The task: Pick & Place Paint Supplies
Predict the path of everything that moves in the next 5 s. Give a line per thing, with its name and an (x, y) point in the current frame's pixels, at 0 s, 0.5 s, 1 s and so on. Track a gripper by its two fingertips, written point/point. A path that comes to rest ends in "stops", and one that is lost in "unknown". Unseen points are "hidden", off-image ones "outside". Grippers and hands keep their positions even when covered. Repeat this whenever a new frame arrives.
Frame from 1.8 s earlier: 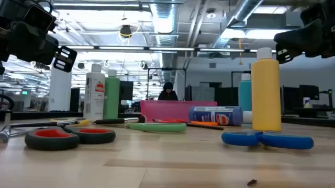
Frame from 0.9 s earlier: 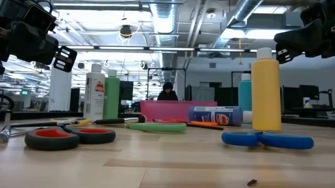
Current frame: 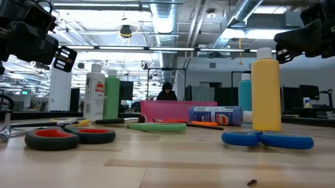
robot's right gripper: (280, 31)/(280, 31) (280, 31)/(280, 31) (280, 29)/(280, 29) outside (269, 20)/(269, 20) (268, 40)/(273, 42) (266, 56)/(274, 59) (264, 69)/(272, 72) stops

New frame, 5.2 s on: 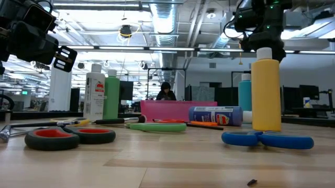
pink paint bottle: hidden hidden hidden (274, 58) (303, 21) hidden hidden hidden hidden hidden hidden
robot's right gripper: (267, 72)/(273, 75) (266, 73)/(271, 75) (269, 74)/(272, 75) (274, 40)/(277, 42) outside outside outside outside outside outside outside

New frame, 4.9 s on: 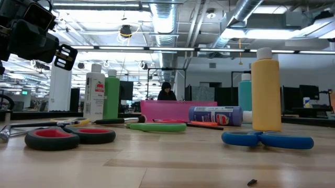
robot's right gripper: outside outside outside outside outside outside outside (260, 12)/(260, 23) (266, 37)/(266, 48) (265, 48)/(265, 58) (266, 50)/(266, 59)

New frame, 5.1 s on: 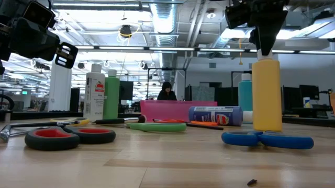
yellow paint bottle: (266, 91) (267, 91) (266, 90) (264, 35) hidden hidden hidden hidden hidden hidden hidden
robot's right gripper: (266, 51)/(266, 59) (266, 52)/(266, 58) (266, 51)/(265, 54) outside/(271, 2) outside outside outside outside outside outside outside

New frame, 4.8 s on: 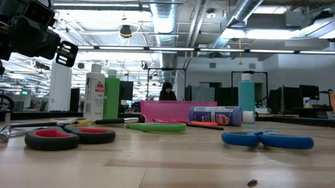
robot's right gripper: outside outside outside outside outside/(249, 11) (244, 59)/(249, 68) (255, 94)/(259, 99) (256, 111)/(258, 113) (251, 122)/(254, 122) (247, 121)/(249, 121) (246, 116)/(247, 117)

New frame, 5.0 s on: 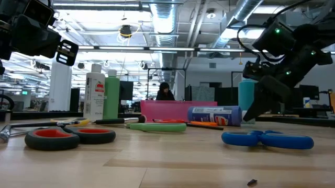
dark blue paint bottle: (218, 116) (224, 101) (239, 70) (271, 34) (284, 2) hidden hidden hidden hidden hidden hidden
robot's right gripper: (246, 116)/(247, 117) (251, 103)/(252, 105) (268, 47)/(268, 52) outside/(297, 6) outside outside outside stops

